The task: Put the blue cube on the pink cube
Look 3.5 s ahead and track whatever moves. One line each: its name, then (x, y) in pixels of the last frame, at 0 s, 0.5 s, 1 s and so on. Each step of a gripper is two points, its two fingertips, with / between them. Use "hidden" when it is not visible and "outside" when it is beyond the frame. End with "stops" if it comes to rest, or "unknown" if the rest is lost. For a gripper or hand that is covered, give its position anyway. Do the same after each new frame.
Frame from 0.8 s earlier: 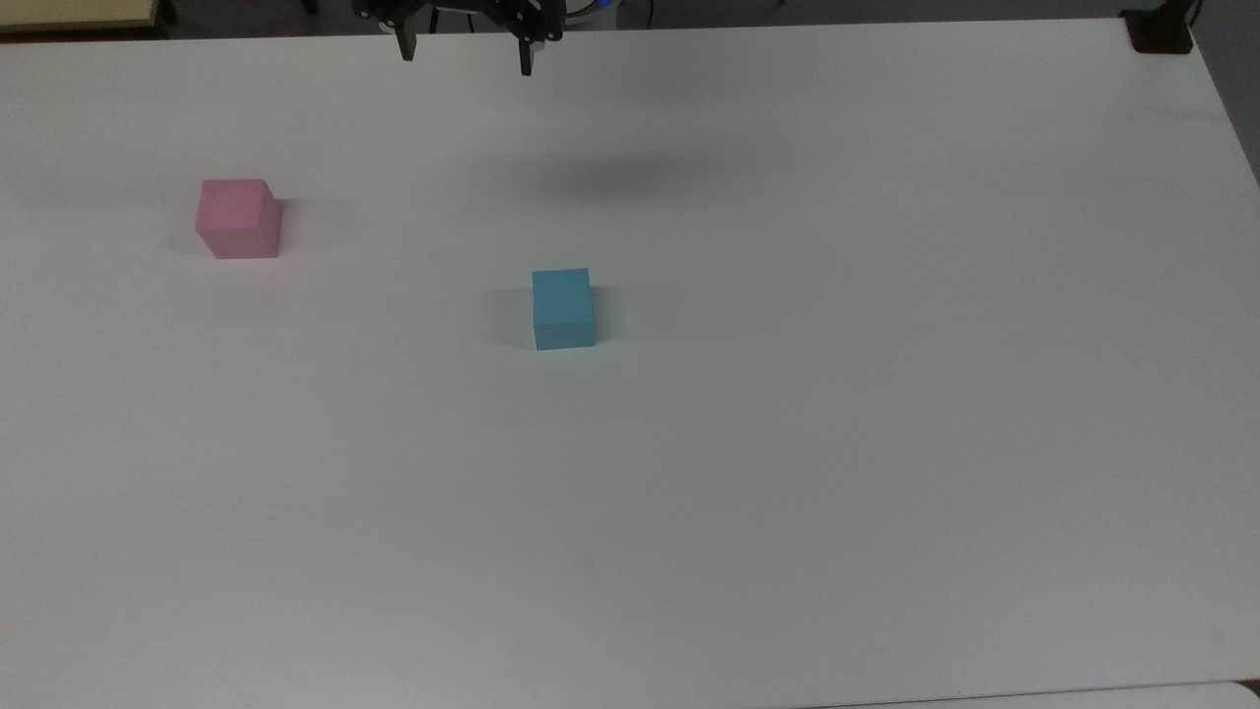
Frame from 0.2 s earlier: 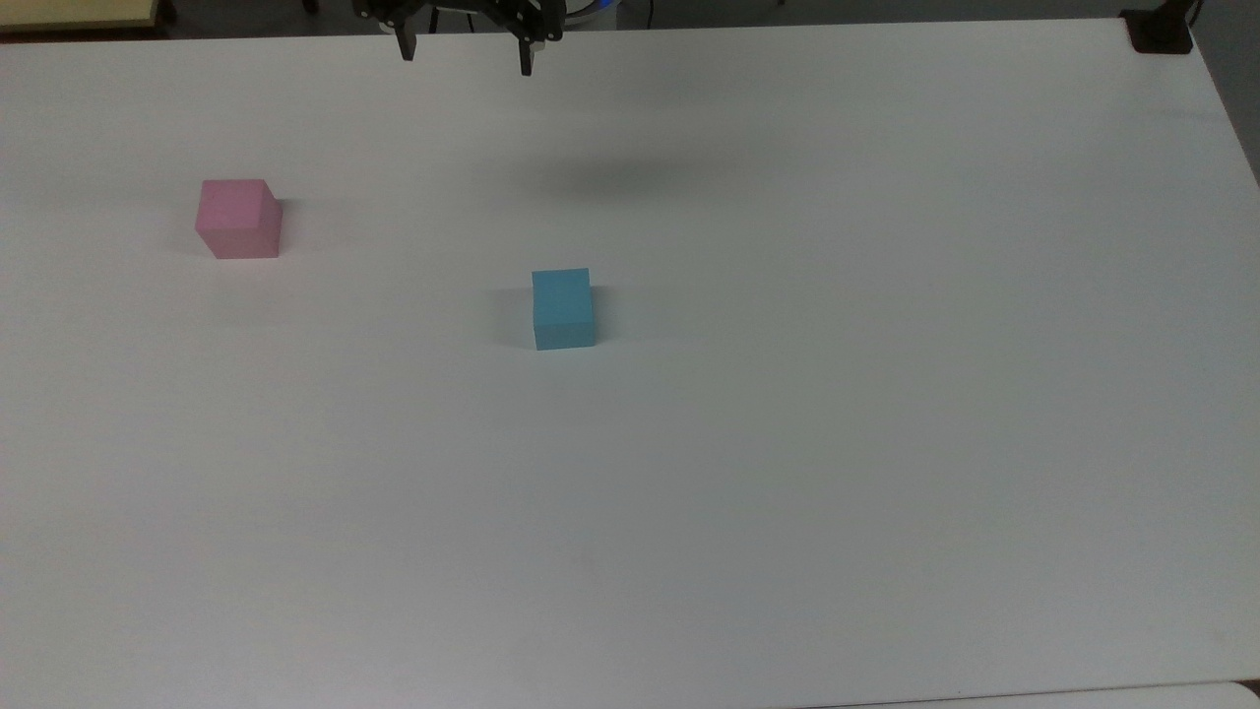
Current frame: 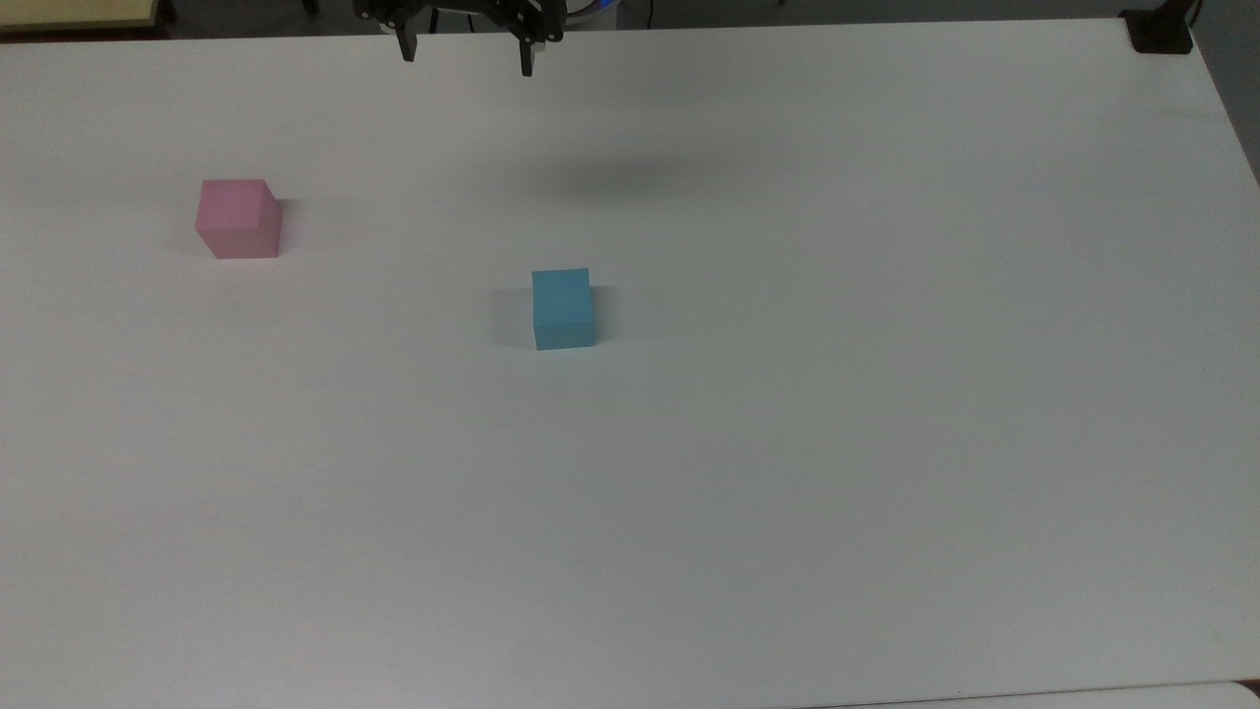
blue cube: (563, 309) (563, 309) (563, 309) (543, 302) (510, 291) (274, 220) (209, 185) (218, 191)
black robot gripper: (409, 61)/(528, 75) (474, 168)/(582, 174) (533, 266)/(629, 265) (512, 283)/(593, 282) (476, 293)/(543, 293) (238, 216)/(311, 224) (173, 181)/(244, 189) (145, 172)/(246, 172)

